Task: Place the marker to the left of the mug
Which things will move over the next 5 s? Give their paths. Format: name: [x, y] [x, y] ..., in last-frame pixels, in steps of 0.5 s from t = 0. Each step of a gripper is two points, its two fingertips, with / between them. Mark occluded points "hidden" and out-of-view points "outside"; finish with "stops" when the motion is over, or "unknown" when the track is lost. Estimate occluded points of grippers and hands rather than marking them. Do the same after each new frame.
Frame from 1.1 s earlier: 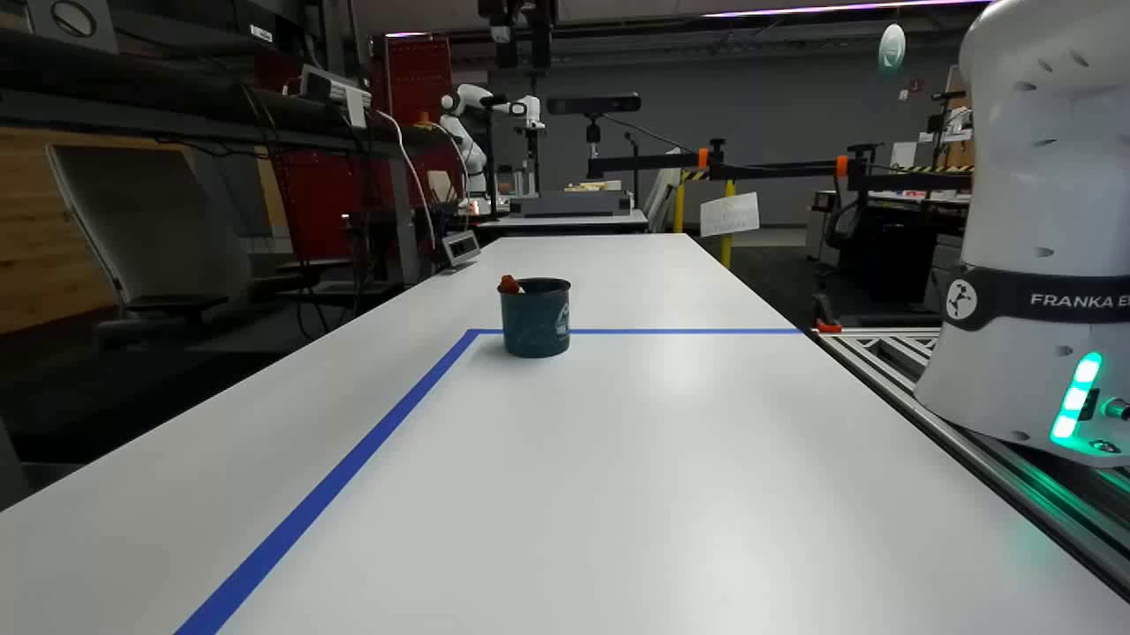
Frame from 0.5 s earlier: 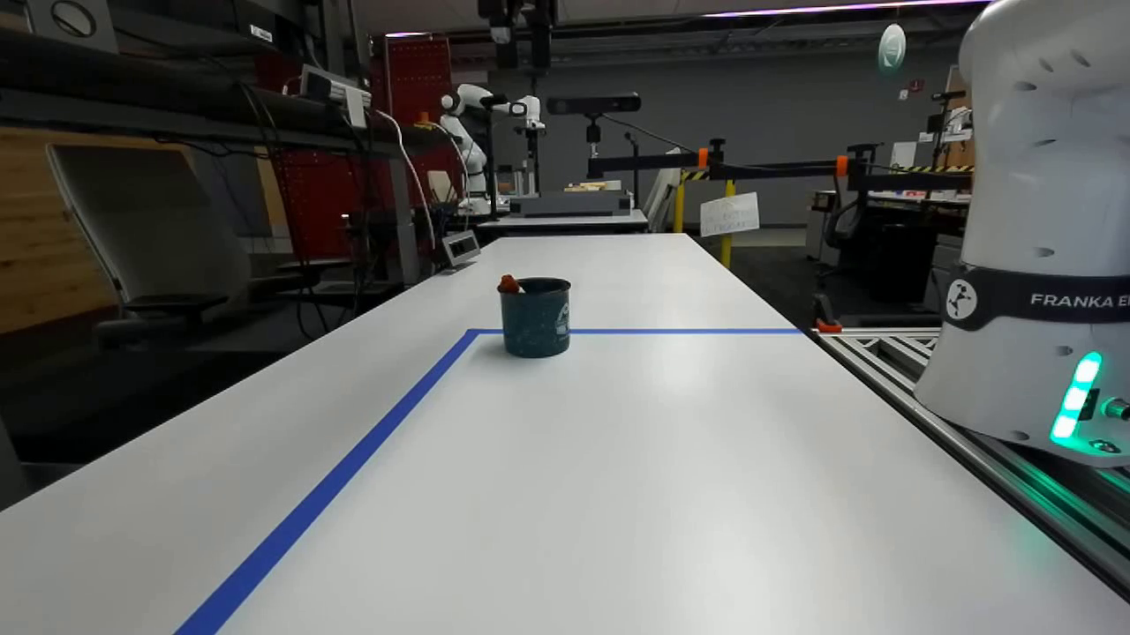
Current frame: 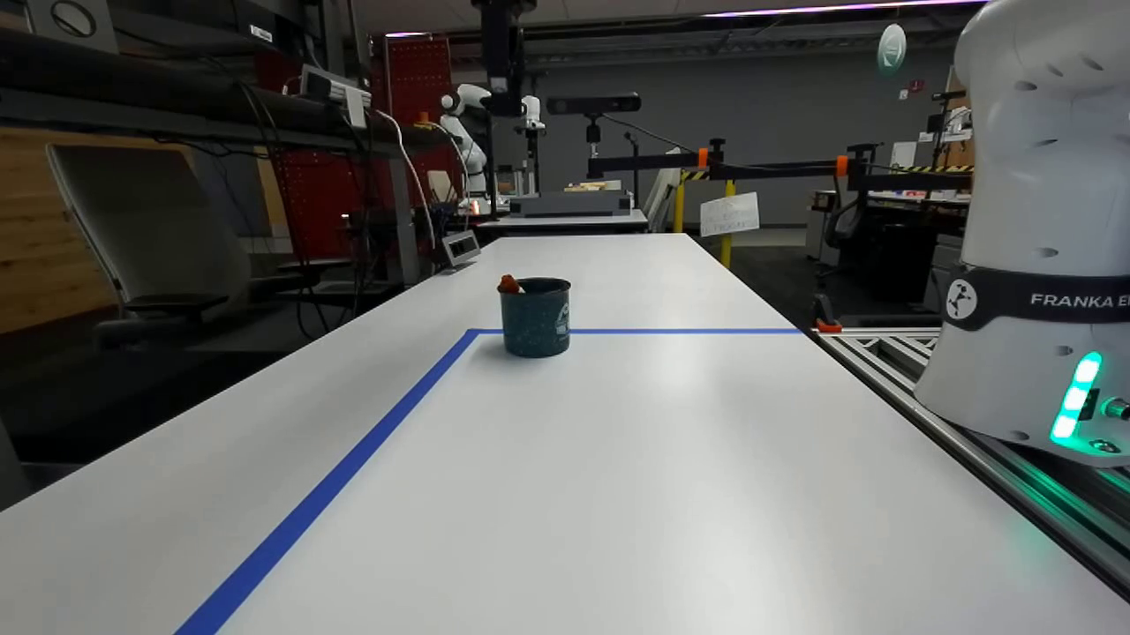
marker with red-brown cap: [531, 310] [531, 310] [531, 310] [531, 310] [531, 310] [531, 310] [531, 310] [531, 310] [531, 306] [531, 301] [531, 267]
gripper: [512, 119]/[504, 119] [487, 168]/[500, 167] [498, 190]/[514, 191] [514, 224]/[537, 228] [515, 246]/[543, 253] [502, 258]/[531, 268] [502, 270]/[519, 276] [501, 277]/[518, 284] [504, 285]/[510, 287] [503, 279]/[509, 281] [505, 243]/[511, 244]

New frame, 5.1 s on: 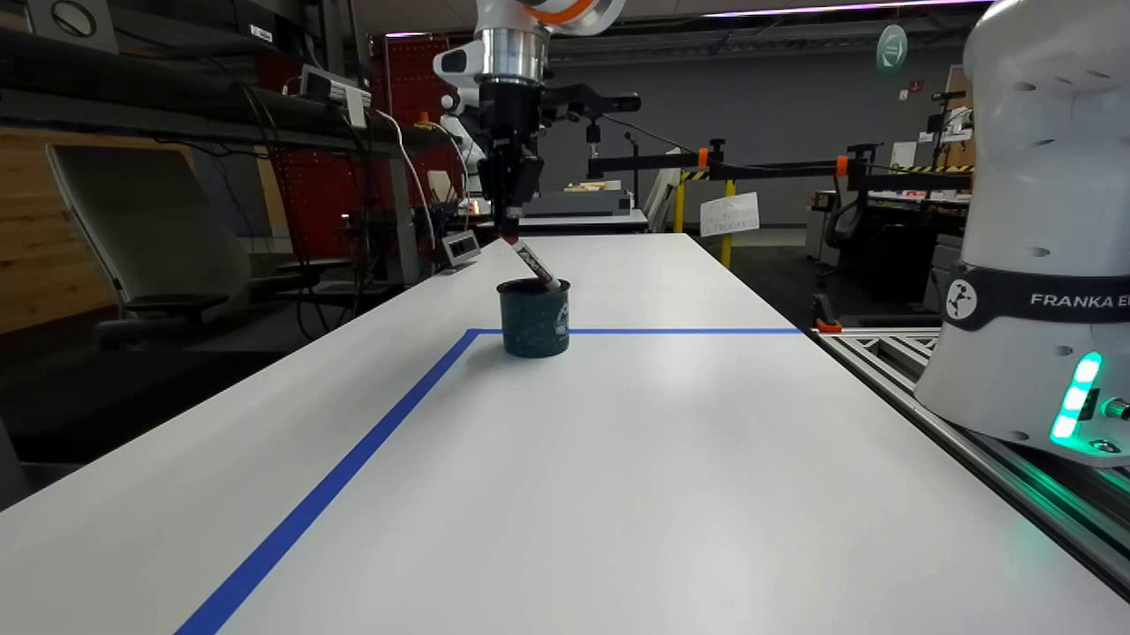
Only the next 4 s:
marker with red-brown cap: [531, 261] [526, 231] [529, 272] [531, 318] [537, 356] [545, 374] [550, 386] [543, 385] [526, 383]
gripper: [504, 236]/[510, 238] [497, 201]/[505, 202] [510, 238]/[522, 239] [501, 294]/[513, 297] [510, 351]/[522, 354] [513, 375]/[534, 378] [498, 319]/[558, 324] [521, 251]/[575, 255] [527, 230]/[552, 239]

